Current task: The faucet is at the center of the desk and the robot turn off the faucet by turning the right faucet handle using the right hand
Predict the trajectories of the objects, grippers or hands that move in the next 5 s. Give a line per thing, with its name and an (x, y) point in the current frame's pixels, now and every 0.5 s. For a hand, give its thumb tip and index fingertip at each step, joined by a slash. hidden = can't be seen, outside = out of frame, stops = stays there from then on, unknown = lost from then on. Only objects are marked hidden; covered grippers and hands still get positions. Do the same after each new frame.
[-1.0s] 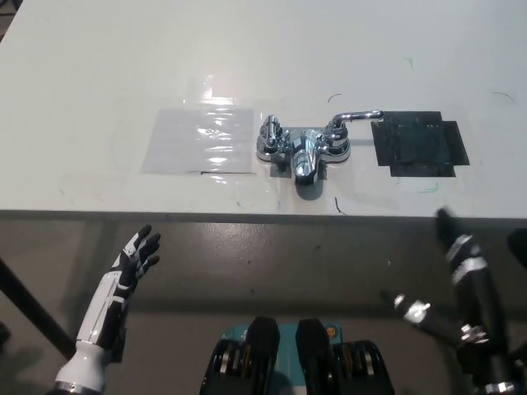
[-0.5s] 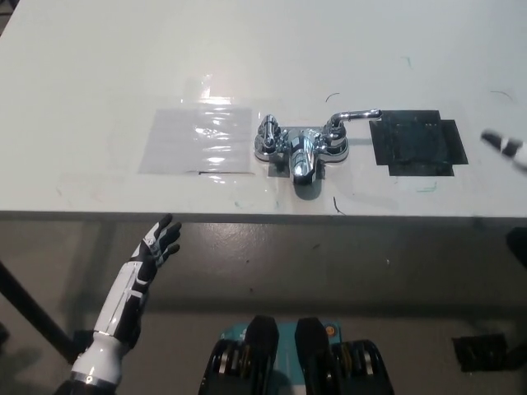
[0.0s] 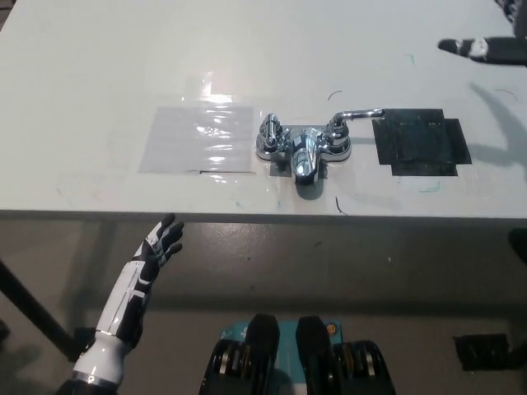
chrome faucet lever handle: (352, 120) (352, 120) (352, 120) (352, 120) (352, 120) (352, 120) (350, 120) (346, 121) (338, 124) (333, 126) (327, 128)
left robot hand: (153, 258)/(173, 215) (155, 256)/(175, 211) (158, 254)/(177, 208) (159, 263)/(177, 216) (163, 262)/(179, 216) (165, 262)/(180, 216) (168, 262)/(180, 215) (169, 261)/(180, 213) (168, 257)/(180, 211) stops
right robot hand: (438, 45)/(481, 0) (390, 54)/(411, 0) (358, 85)/(377, 21) (330, 108)/(345, 45) (338, 128)/(351, 70) (335, 131)/(349, 72) (329, 133)/(342, 75) (325, 137)/(335, 80) (316, 150)/(322, 88) (307, 160)/(314, 91) (287, 148)/(319, 86)

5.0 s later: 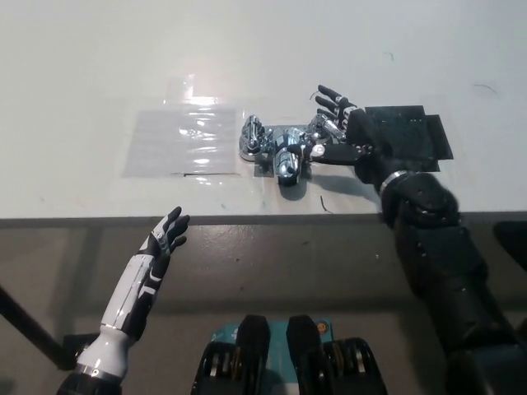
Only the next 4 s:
left robot hand: (166, 254)/(179, 207) (166, 254)/(179, 208) (167, 254)/(179, 206) (170, 252)/(176, 203) (166, 251)/(174, 202) (156, 249)/(170, 201) (146, 249)/(165, 199) (143, 258)/(160, 210) (137, 271)/(155, 226)
right robot hand: (287, 148)/(319, 86) (276, 137)/(328, 85) (271, 121)/(340, 77) (301, 84)/(393, 43) (387, 64)/(502, 26) (429, 178)/(514, 144) (378, 285)/(450, 204) (365, 314)/(422, 235) (361, 325)/(416, 245)

